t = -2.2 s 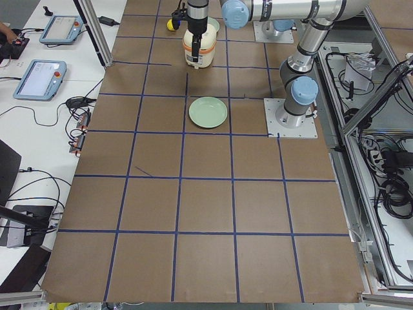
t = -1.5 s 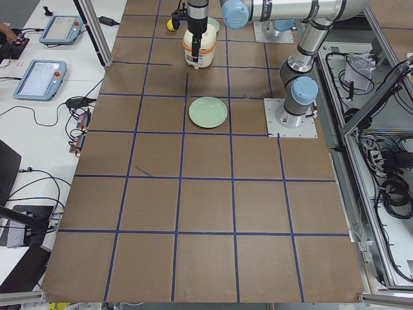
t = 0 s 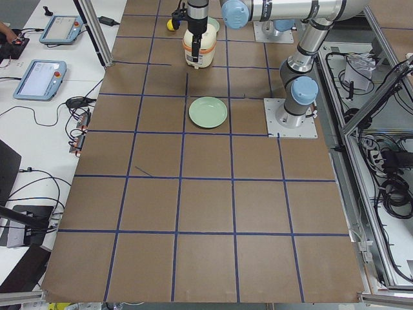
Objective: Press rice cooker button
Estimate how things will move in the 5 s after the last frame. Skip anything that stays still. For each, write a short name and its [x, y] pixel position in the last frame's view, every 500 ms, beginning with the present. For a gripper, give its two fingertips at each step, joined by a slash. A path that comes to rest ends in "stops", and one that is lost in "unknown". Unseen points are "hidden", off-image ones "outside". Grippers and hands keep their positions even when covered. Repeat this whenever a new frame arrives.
robot's right gripper: outside outside [198, 5]/[198, 3] [199, 18]/[199, 17] [200, 20]/[200, 20] [201, 23]/[202, 22] stops

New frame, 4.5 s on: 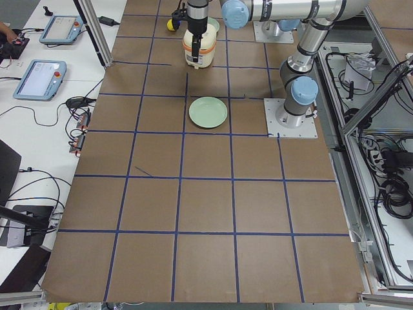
white rice cooker lid: [199, 36] [199, 36] [199, 36] [199, 36] [199, 36] [199, 36] [199, 35] [199, 35] [199, 33] [199, 28] [196, 28]
robot's right gripper: [200, 25]/[201, 25] [201, 26]/[201, 25] [201, 26]/[201, 26] [202, 26]/[202, 26] [202, 27]/[202, 26] [202, 27]/[202, 27] [201, 25]/[201, 25] [201, 25]/[201, 25] [199, 21]/[199, 20] outside outside

